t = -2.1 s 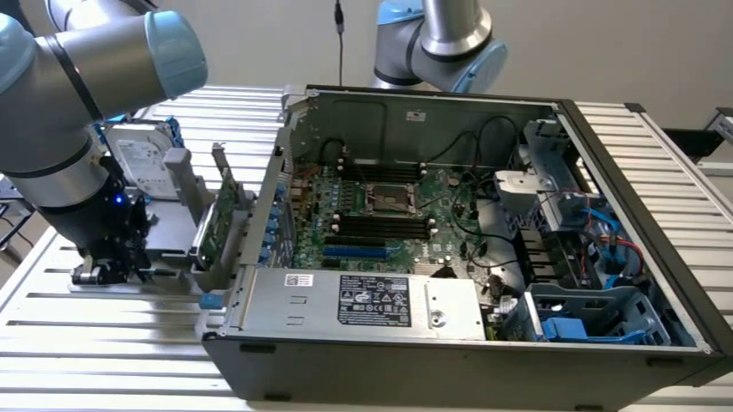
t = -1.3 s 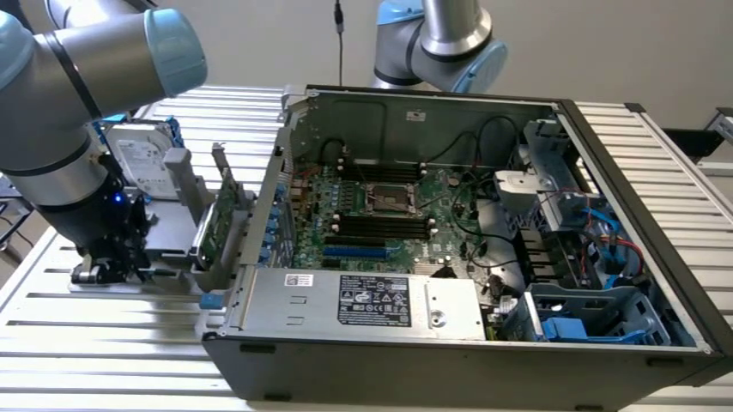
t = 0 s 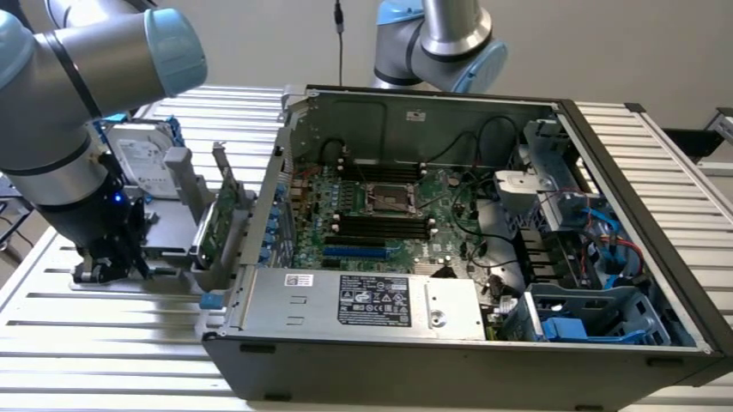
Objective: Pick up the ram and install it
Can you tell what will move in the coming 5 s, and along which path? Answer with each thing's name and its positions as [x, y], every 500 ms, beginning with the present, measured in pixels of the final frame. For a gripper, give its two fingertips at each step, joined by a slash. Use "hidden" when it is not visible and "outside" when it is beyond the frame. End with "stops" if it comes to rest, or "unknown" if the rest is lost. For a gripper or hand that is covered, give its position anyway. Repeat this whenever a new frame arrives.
green RAM stick: [128, 277] [128, 276] [127, 275] [124, 271] [121, 266] [115, 255] [108, 244] [103, 234] [100, 223] [108, 213] [118, 204]
gripper: [138, 274]/[137, 276] [138, 273]/[137, 276] [137, 272]/[136, 274] [135, 268]/[133, 271] [131, 263]/[130, 265] [125, 253]/[124, 256] [118, 242]/[117, 245] [114, 233]/[112, 236] [111, 223]/[110, 225] [112, 211]/[111, 214] [123, 202]/[122, 204]

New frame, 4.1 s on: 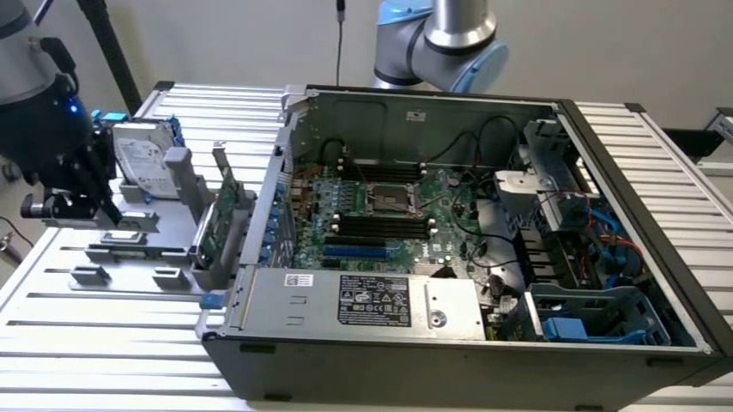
green RAM stick: [100, 221] [110, 211] [120, 202] [130, 192] [140, 183] [152, 173] [166, 164] [183, 154] [203, 154] [223, 154] [245, 156]
gripper: [111, 220]/[109, 223] [114, 209]/[113, 212] [126, 200]/[125, 202] [139, 190]/[138, 193] [153, 180]/[152, 183] [168, 170]/[167, 173] [183, 159]/[182, 162] [201, 151]/[200, 154] [219, 150]/[219, 152] [241, 150]/[240, 153] [262, 152]/[262, 154]

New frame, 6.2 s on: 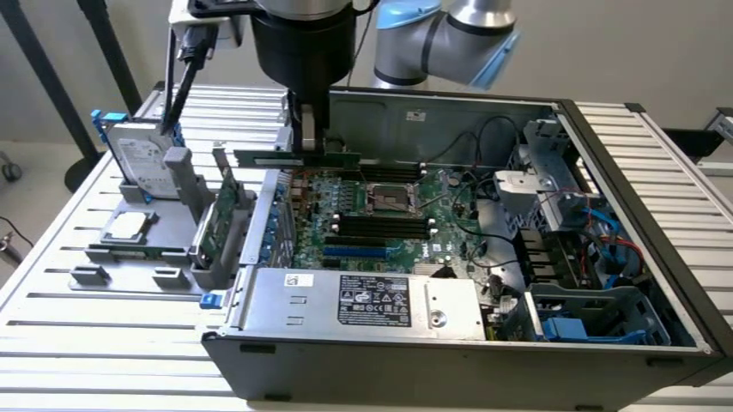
green RAM stick: [298, 160] [319, 163] [338, 168] [356, 174] [363, 176] [370, 177] [373, 175] [375, 171] [377, 168] [380, 169] [383, 171]
gripper: [314, 157]/[314, 160] [334, 160]/[335, 163] [355, 165]/[355, 167] [372, 172]/[372, 174] [383, 178]/[384, 180] [386, 177]/[386, 179] [387, 172]/[388, 175] [389, 168]/[389, 170] [391, 166]/[392, 169] [396, 169]/[397, 171] [400, 172]/[400, 174]

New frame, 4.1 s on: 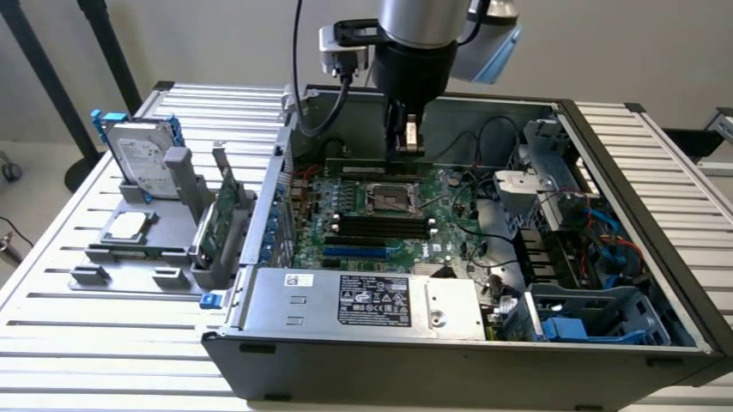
green RAM stick: [378, 167] [381, 169] [384, 171] [387, 173] [388, 174] [389, 176] [389, 177] [389, 177] [389, 179] [389, 181] [389, 185]
gripper: [392, 167]/[392, 169] [397, 169]/[397, 172] [400, 173]/[400, 175] [401, 175]/[401, 177] [401, 176]/[401, 178] [402, 178]/[402, 180] [402, 179]/[403, 181] [402, 179]/[403, 181] [402, 179]/[403, 181] [402, 181]/[402, 183] [401, 186]/[401, 188]

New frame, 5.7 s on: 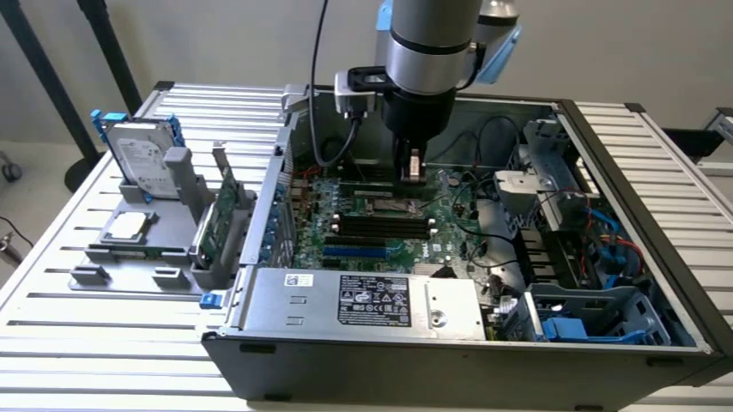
green RAM stick: [388, 192] [388, 197] [387, 201] [386, 206] [386, 210] [386, 212] [385, 213] stops
gripper: [400, 192]/[400, 194] [398, 196]/[398, 198] [397, 201]/[398, 203] [397, 205]/[397, 207] [396, 209]/[397, 212] [396, 214]/[396, 216] stops

